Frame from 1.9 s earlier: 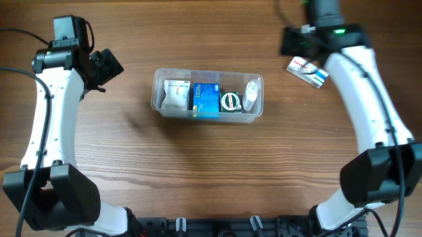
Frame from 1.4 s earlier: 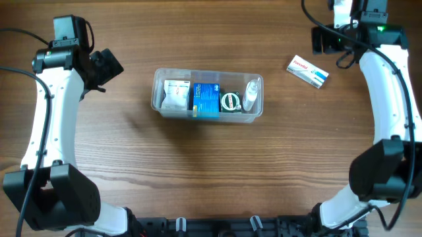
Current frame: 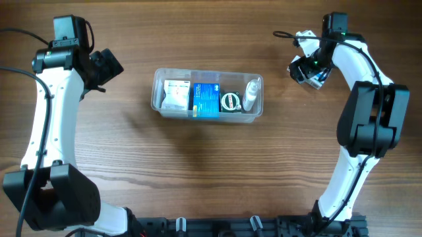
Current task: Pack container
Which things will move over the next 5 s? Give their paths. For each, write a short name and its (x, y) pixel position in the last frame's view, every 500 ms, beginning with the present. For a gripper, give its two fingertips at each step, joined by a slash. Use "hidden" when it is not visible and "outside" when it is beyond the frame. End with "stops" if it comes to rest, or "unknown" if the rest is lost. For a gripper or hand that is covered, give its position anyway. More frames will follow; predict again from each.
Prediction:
white Panadol box: (307, 72) (307, 73) (308, 75) (309, 75) (304, 74) (306, 72) (287, 49) (226, 77) (211, 94) (212, 99) (213, 100)
robot's right gripper: (293, 75)/(317, 61) (296, 81)/(322, 76) (292, 86)/(319, 89) (289, 78)/(317, 79) (296, 76)/(310, 76) (299, 77)/(310, 78) (284, 38)/(297, 35) (210, 84)/(217, 70) (209, 100)/(212, 89) stops

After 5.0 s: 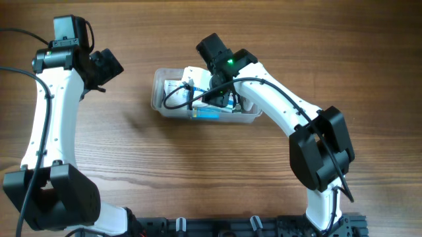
robot's right gripper: (209, 101)/(213, 87) (209, 94)/(209, 94) (209, 98)/(210, 98) (233, 59)/(233, 58) (419, 230)/outside outside outside/(421, 228) (264, 178)/(278, 162) (280, 151)/(276, 175) (288, 133)/(294, 125) (275, 132)/(307, 115)

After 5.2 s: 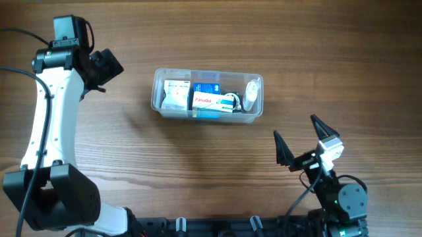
robot's left gripper: (85, 89)/(114, 70) (85, 89)/(114, 70) (85, 89)/(114, 70) (84, 88)/(114, 69) (52, 88)/(87, 63) (85, 142)/(114, 124) (102, 125)/(130, 118) (109, 127)/(140, 124) (109, 125)/(143, 126) (116, 124)/(150, 127) (116, 124)/(150, 127)

